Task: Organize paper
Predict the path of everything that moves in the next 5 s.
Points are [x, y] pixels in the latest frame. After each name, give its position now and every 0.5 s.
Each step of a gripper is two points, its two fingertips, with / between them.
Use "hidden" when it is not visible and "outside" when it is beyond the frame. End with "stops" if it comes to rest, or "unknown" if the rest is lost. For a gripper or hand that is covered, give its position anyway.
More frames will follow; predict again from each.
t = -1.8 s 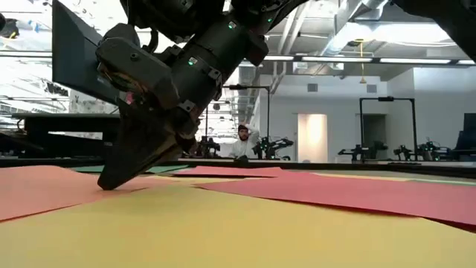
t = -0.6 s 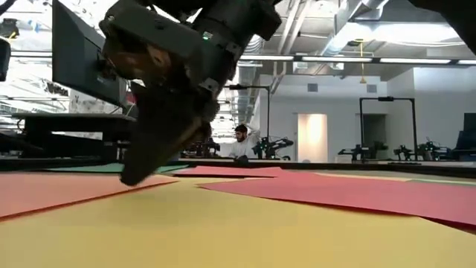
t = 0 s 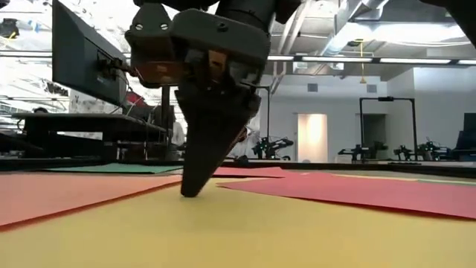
orange paper sheet: [55, 191] [57, 192] [54, 189] [46, 187] stops
right gripper: [188, 196]/[191, 194] [194, 198]/[197, 197] [194, 198]/[197, 197] [197, 199]/[200, 197] [167, 166]/[171, 165] [100, 163]/[104, 161] [97, 169]/[102, 167] [113, 176]/[117, 174] [129, 183]/[132, 180] [119, 184]/[123, 182] [106, 185]/[110, 182]

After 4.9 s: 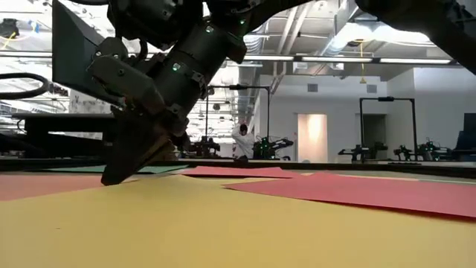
right gripper: [106, 185]/[110, 182] [104, 185]/[108, 182] [103, 185]/[106, 182] [101, 185]/[104, 182] [101, 185]/[104, 182] [116, 177]/[119, 175] [124, 152]/[127, 151] [126, 148]/[129, 147] [127, 155]/[130, 153] [131, 174]/[134, 173] [129, 174]/[132, 173]

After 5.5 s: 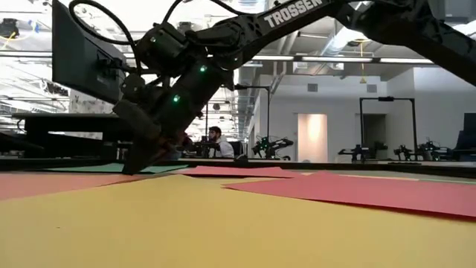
right gripper: [126, 174]/[129, 173] [131, 162]/[134, 161] [58, 133]/[59, 130] [1, 117]/[1, 114] [4, 161]/[8, 158] [7, 204]/[15, 201] [4, 206]/[7, 202] [0, 208]/[0, 203] [0, 205]/[0, 199] [0, 208]/[1, 204] [0, 210]/[0, 203]

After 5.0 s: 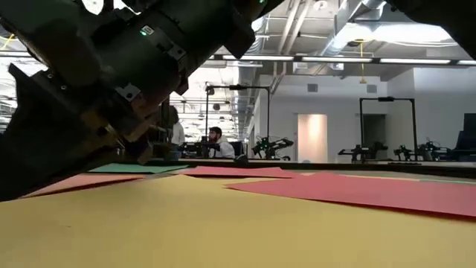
yellow paper sheet: [237, 225] [237, 225] [237, 225] [237, 225] [237, 225] [237, 225] [237, 225] [237, 225] [233, 226] [228, 225] [223, 225]
red paper sheet: [371, 191] [371, 191] [371, 191] [371, 191] [371, 191] [371, 192] [371, 193] [371, 193] [370, 194] [372, 193] [387, 193]
left gripper: outside outside outside outside outside [108, 95]/[112, 93] [135, 126]/[139, 124] [181, 177]/[184, 175] [149, 193]/[153, 191] [137, 194]/[142, 192] [117, 190]/[122, 188]
right gripper: [0, 210]/[0, 203] [0, 210]/[0, 203] [0, 212]/[0, 205] [0, 212]/[0, 205] [62, 130]/[65, 128] [166, 79]/[170, 78] [257, 79]/[260, 79] [339, 77]/[342, 78] [338, 109]/[341, 110] [351, 180]/[354, 178] [380, 176]/[384, 174]

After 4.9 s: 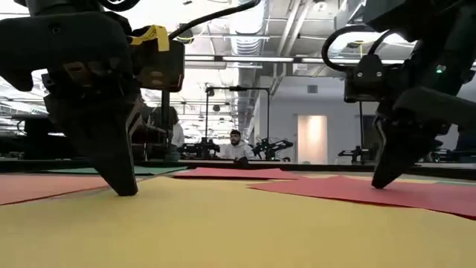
left gripper: [126, 195]/[131, 193] [78, 170]/[84, 168] [29, 164]/[34, 159] [0, 192]/[1, 178] [0, 214]/[6, 196] [0, 217]/[11, 199] [15, 193]/[25, 181] [107, 132]/[112, 130] [220, 101]/[221, 100] [247, 116]/[244, 121] [274, 131]/[266, 142]
right gripper: [376, 187]/[380, 185] [396, 131]/[401, 130] [435, 133]/[438, 128] [475, 199]/[475, 184] [475, 226]/[474, 208] [475, 234]/[471, 219] [475, 215]/[473, 202] [475, 176]/[471, 165] [475, 160]/[463, 149] outside outside

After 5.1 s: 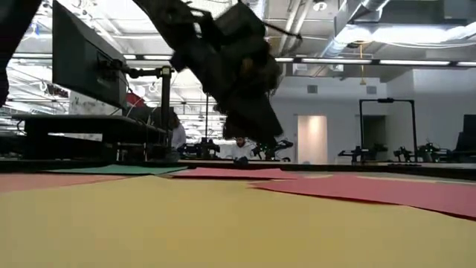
red paper sheet: [389, 192] [389, 192] [389, 192] [389, 192] [390, 191] [390, 191] [390, 191] [398, 184] [413, 162] [402, 117] [357, 78]
left gripper: [280, 134]/[271, 146] [286, 137]/[277, 150] [292, 141]/[283, 154] [293, 151]/[287, 160] [286, 171]/[289, 168] [281, 183]/[290, 173] [281, 183]/[290, 174] [290, 173]/[293, 170] [308, 135]/[300, 146] [308, 69]/[303, 79] outside

